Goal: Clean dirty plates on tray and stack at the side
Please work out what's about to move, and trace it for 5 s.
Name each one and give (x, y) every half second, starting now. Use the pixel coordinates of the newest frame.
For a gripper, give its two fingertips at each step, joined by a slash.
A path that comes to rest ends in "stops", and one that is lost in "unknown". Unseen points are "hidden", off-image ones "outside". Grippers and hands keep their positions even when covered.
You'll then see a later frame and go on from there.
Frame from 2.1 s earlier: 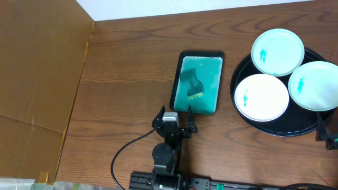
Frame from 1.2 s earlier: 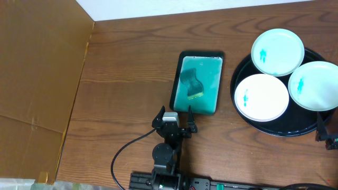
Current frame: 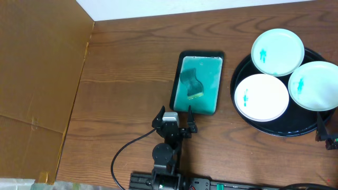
left gripper: (163, 106)/(190, 106) (157, 98)/(189, 101) (150, 69)/(192, 69) (163, 75)/(197, 71) (176, 81)/(201, 74) (181, 82)/(202, 74) (182, 84)/(201, 77) (183, 86)/(200, 80) (183, 89)/(201, 81) (180, 96)/(205, 85) (183, 95)/(200, 88)

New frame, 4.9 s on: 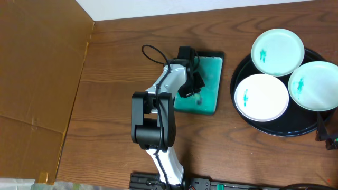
green and yellow sponge: (192, 88) (191, 87) (191, 86) (193, 75) (199, 84) (199, 76) (218, 80) (242, 87) (266, 94) stops
left gripper: (183, 95)/(200, 88) (184, 93)/(199, 87) (184, 92)/(198, 87) (187, 79)/(200, 74) (193, 87)/(206, 85) (192, 80)/(205, 77) (211, 83)/(224, 82) (235, 88)/(248, 90) (259, 93)/(273, 98) (253, 89)/(274, 94) (193, 74)/(217, 62)

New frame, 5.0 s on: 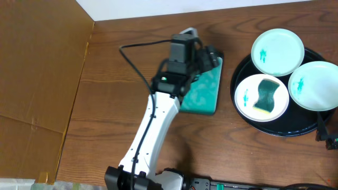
left gripper: (193, 74)/(217, 62) (183, 80)/(205, 68) (181, 82)/(203, 70) (181, 82)/(203, 71) (181, 82)/(203, 71) (181, 82)/(203, 70) (181, 82)/(203, 70) (182, 83)/(203, 72) (191, 85)/(211, 77) (231, 91)/(250, 89) (251, 94)/(266, 96)
right gripper: (318, 112)/(337, 112) outside outside (290, 76)/(300, 89) (283, 86)/(286, 97) (279, 92)/(284, 101) (277, 91)/(281, 98) (276, 91)/(280, 96) stops

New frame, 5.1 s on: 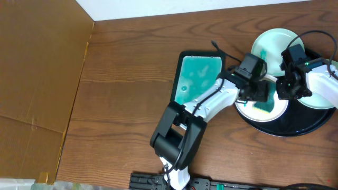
green and yellow sponge: (266, 96) (266, 96) (266, 96) (252, 90) (253, 90) (254, 94) (251, 94) (250, 94) (254, 95) stops
left gripper: (252, 94)/(267, 97) (258, 95)/(272, 99) (259, 96)/(272, 100) (246, 92)/(260, 97) (246, 90)/(259, 93) (247, 93)/(259, 95) (244, 93)/(257, 96) (238, 90)/(252, 94) (242, 92)/(255, 95) (244, 93)/(258, 97) (247, 94)/(261, 98)

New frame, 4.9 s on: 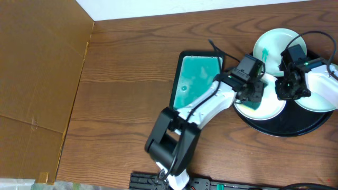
green and yellow sponge: (253, 95) (254, 96) (254, 96) (257, 98) (244, 91) (239, 85) (236, 80) (233, 75) hidden hidden hidden
white plate: (259, 97) (260, 97) (260, 97) (260, 97) (257, 96) (257, 96) (257, 96) (257, 96) (263, 83) (272, 66) (273, 58)
left gripper: (247, 94)/(261, 98) (248, 96)/(261, 100) (248, 96)/(261, 100) (251, 98)/(264, 103) (237, 92)/(250, 96) (232, 88)/(245, 91) (229, 84)/(242, 87) (227, 79)/(239, 83) (208, 80)/(220, 81) (185, 81)/(197, 79) (177, 81)/(190, 78)
right gripper: (276, 91)/(279, 95) (276, 91)/(279, 95) (276, 91)/(279, 95) (276, 91)/(279, 95) (275, 92)/(278, 95) (275, 92)/(278, 96) (275, 92)/(278, 96) (275, 92)/(278, 96) (276, 75)/(280, 79) (278, 55)/(282, 59) (275, 46)/(279, 50)

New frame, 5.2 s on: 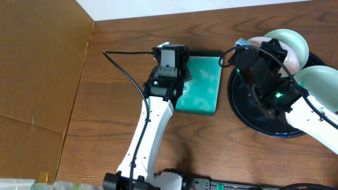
white plate: (273, 57) (259, 64) (256, 71) hidden hidden (337, 56) (337, 56) hidden hidden hidden hidden
mint green plate: (282, 53) (282, 53) (282, 53) (282, 53) (282, 53) (282, 53) (282, 53) (282, 53) (281, 55) (275, 64) (270, 73)
left gripper: (177, 81)/(190, 78) (177, 81)/(190, 78) (177, 81)/(190, 78) (177, 81)/(190, 78) (177, 81)/(190, 78) (177, 81)/(190, 78) (177, 81)/(190, 78) (177, 81)/(190, 78) (181, 81)/(194, 78) (202, 77)/(214, 77) (222, 74)/(235, 76)
right gripper: (273, 45)/(277, 49) (266, 56)/(270, 60) (267, 63)/(271, 67) outside outside outside outside (296, 49)/(301, 59) (297, 53)/(301, 62) (294, 60)/(298, 67) (291, 67)/(294, 72)

